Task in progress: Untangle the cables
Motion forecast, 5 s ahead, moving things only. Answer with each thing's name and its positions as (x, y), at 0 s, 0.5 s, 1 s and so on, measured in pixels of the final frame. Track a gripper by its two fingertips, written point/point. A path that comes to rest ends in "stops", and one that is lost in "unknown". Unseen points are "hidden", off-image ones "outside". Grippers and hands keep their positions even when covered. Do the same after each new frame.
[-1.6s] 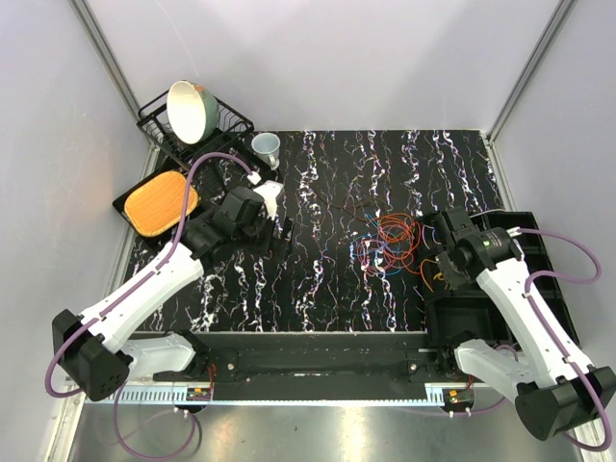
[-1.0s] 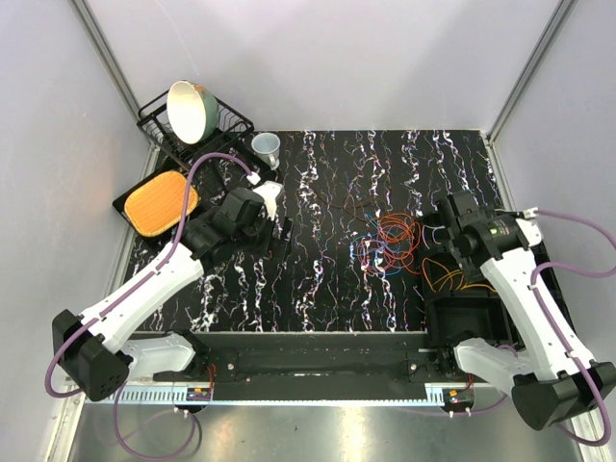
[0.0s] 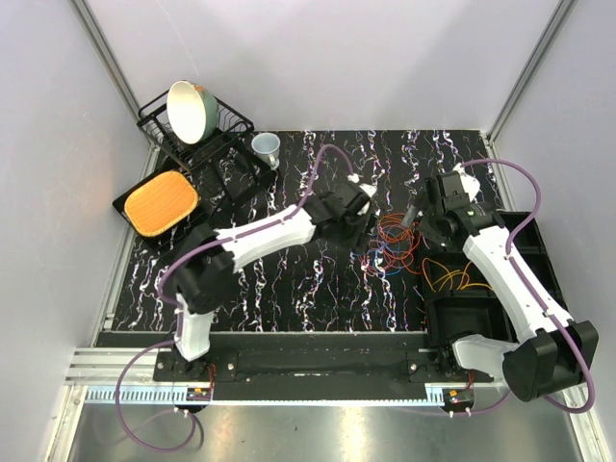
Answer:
blue cable: (377, 252) (377, 252) (377, 252) (362, 235) (309, 172) (292, 228) (303, 229) (305, 232) (305, 232) (304, 230) (298, 149)
pink cable: (380, 252) (380, 252) (380, 252) (370, 242) (327, 197) (324, 223) stops
orange cable: (397, 241) (397, 241) (397, 241) (395, 238) (389, 231) stops
left gripper: (365, 253)/(375, 225) (371, 256)/(380, 235) (375, 255)/(380, 243) (355, 228)/(358, 224) (299, 162)/(301, 159) (283, 222)/(287, 209) (271, 220)/(273, 190) (246, 243)/(248, 212) (242, 246)/(244, 215) stops
right gripper: (406, 223)/(428, 241) (410, 224)/(430, 241) (412, 224)/(431, 241) (412, 218)/(431, 235) (415, 193)/(430, 211) (383, 199)/(402, 212) (359, 211)/(381, 219) (313, 217)/(333, 225) (291, 239)/(311, 245) (297, 237)/(304, 239) (304, 129)/(308, 131)

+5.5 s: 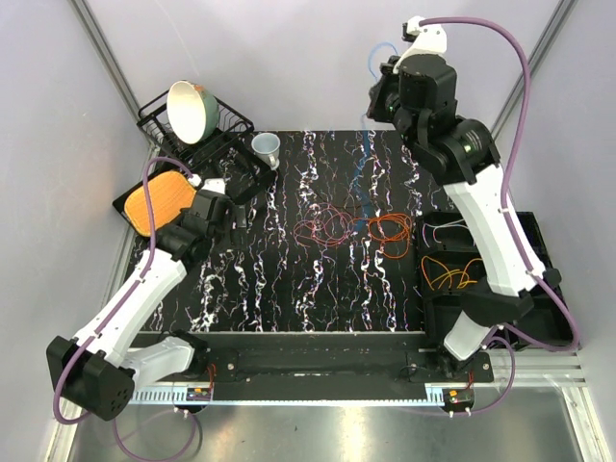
blue cable: (367, 149) (441, 125) (485, 163) (518, 170) (541, 178) (544, 192) (530, 204) (515, 225) (514, 227) (512, 228) hidden
left gripper: (241, 244)/(243, 213) (242, 244)/(243, 213) (244, 244)/(246, 214) (245, 246)/(247, 216) (247, 250)/(249, 220) (252, 256)/(254, 225) (255, 259)/(257, 228) (260, 260)/(262, 228) (278, 251)/(282, 221) (296, 243)/(301, 214) (332, 239)/(341, 212)
right gripper: (370, 114)/(372, 115) (449, 96)/(452, 98) (497, 111)/(500, 113) (544, 117)/(547, 119) (570, 126)/(573, 127) (565, 145)/(568, 147) (545, 173)/(548, 175) (512, 196)/(516, 199) (489, 184)/(499, 194) (466, 173)/(482, 190) (446, 176)/(465, 194)

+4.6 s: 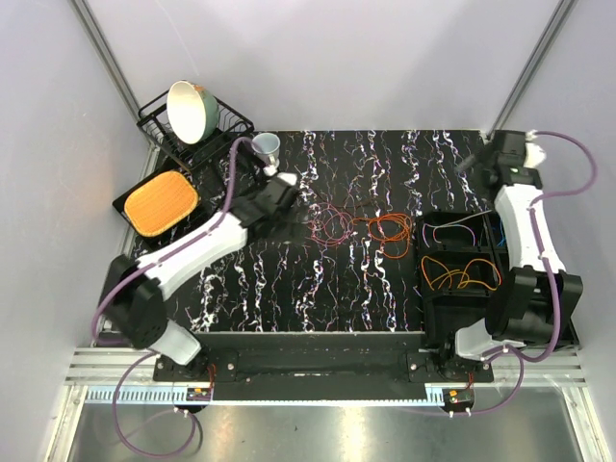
pink cable: (324, 224) (324, 224) (324, 224) (324, 224) (324, 224) (324, 224) (323, 226) (314, 232) (324, 213) (335, 183) (317, 140)
orange cable: (388, 231) (388, 231) (388, 231) (388, 231) (388, 231) (388, 231) (388, 231) (388, 231) (384, 230) (376, 229) (357, 222)
left gripper: (301, 241)/(307, 212) (344, 239)/(355, 213) (350, 243)/(364, 219) (352, 248)/(367, 226) (353, 253)/(370, 232) (346, 248)/(360, 230) (338, 243)/(348, 229) (328, 235)/(331, 232) (324, 192)/(326, 189) (323, 150)/(323, 147) (292, 75)/(291, 71)
right gripper: (459, 169)/(476, 189) (440, 178)/(460, 196) (437, 181)/(457, 198) (435, 183)/(456, 199) (434, 185)/(455, 200) (433, 185)/(454, 200) (431, 185)/(452, 200) (424, 184)/(443, 200) (386, 171)/(407, 195) (368, 170)/(383, 195) (356, 177)/(370, 202)

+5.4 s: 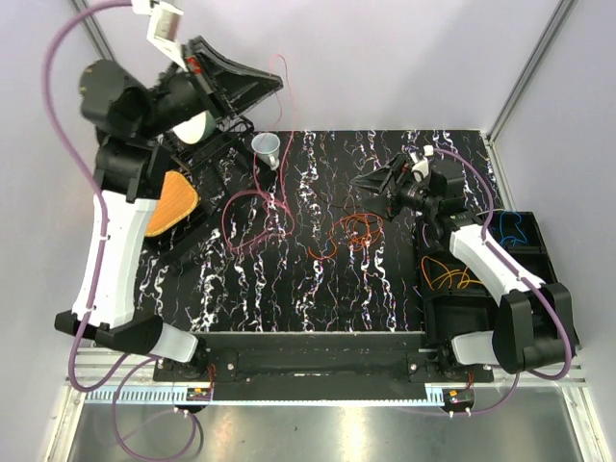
pink cable: (262, 191) (311, 170) (297, 200) (320, 200) (324, 205) (335, 191) (371, 171) (456, 152) (511, 240) (520, 229) (536, 260)
left gripper: (283, 85)/(282, 82) (296, 111)/(296, 108) (304, 125)/(303, 122) (317, 143)/(316, 140) (329, 156)/(328, 154) (327, 173)/(314, 158) (291, 207)/(275, 191) (282, 243)/(266, 223) (275, 262)/(265, 234) (277, 263)/(267, 235) (278, 264)/(270, 236)
right gripper: (351, 182)/(368, 205) (348, 173)/(363, 193) (337, 135)/(347, 155) (323, 119)/(332, 142) (319, 122)/(324, 135) (337, 115)/(338, 117) (394, 67)/(396, 70) (472, 63)/(474, 66) (548, 108)/(551, 110) (578, 139)/(581, 142) (602, 159)/(605, 162)

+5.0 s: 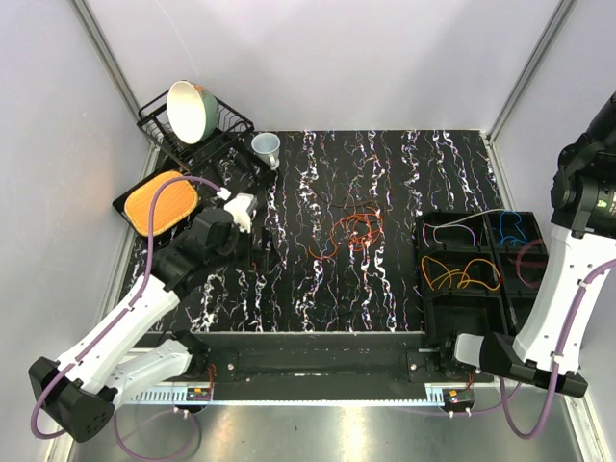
pink cable: (536, 260) (537, 257) (537, 253) (529, 257) (526, 266) stops
orange cable: (352, 232) (352, 232) (352, 232) (352, 232) (352, 232) (352, 232) (352, 232) (352, 232) (352, 232) (352, 232) (358, 217)
left gripper: (278, 264)/(269, 236) (279, 266)/(271, 238) (278, 267)/(272, 239) (277, 271)/(274, 240) (273, 275)/(277, 243) (272, 276)/(277, 244) (271, 276)/(276, 244) (306, 260)/(311, 228) (362, 242)/(371, 213) (373, 241)/(381, 214) (373, 207)/(377, 201)
right gripper: (602, 159)/(604, 162) (606, 168)/(609, 171) (606, 173)/(609, 175) (594, 185)/(597, 188) (572, 204)/(575, 207) (566, 207)/(569, 210) (539, 177)/(557, 201) (458, 156)/(479, 180) (438, 165)/(460, 185) stops

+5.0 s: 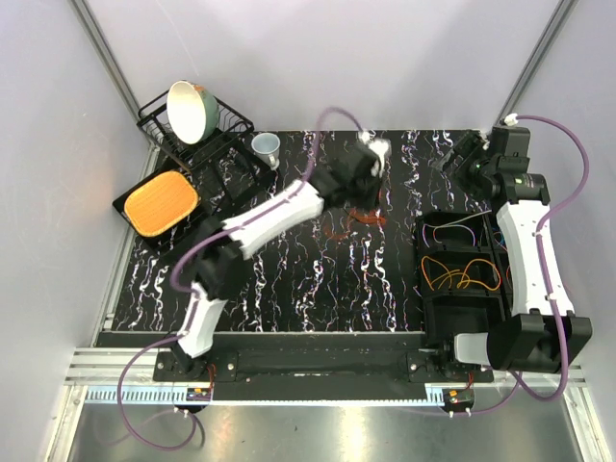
orange cable: (358, 216) (349, 171) (343, 235) (342, 244) (345, 240) (373, 212) (509, 163) (563, 186) (546, 272) (541, 279) (529, 286)
left gripper: (373, 204)/(376, 200) (342, 161)/(342, 157) (343, 210)/(343, 207) (341, 217)/(341, 215) (340, 216)/(338, 211) (330, 216)/(320, 199) (300, 239)/(289, 212) (284, 255)/(274, 223) (280, 263)/(271, 232) (281, 270)/(275, 238) (279, 276)/(278, 242)
right gripper: (435, 166)/(457, 187) (427, 159)/(449, 180) (397, 164)/(415, 175) (369, 186)/(376, 194) (360, 192)/(361, 197) (378, 159)/(380, 162) (503, 132)/(506, 136) (571, 161)/(574, 165) (590, 239)/(593, 242) (575, 242)/(577, 245) (568, 245)/(571, 248)

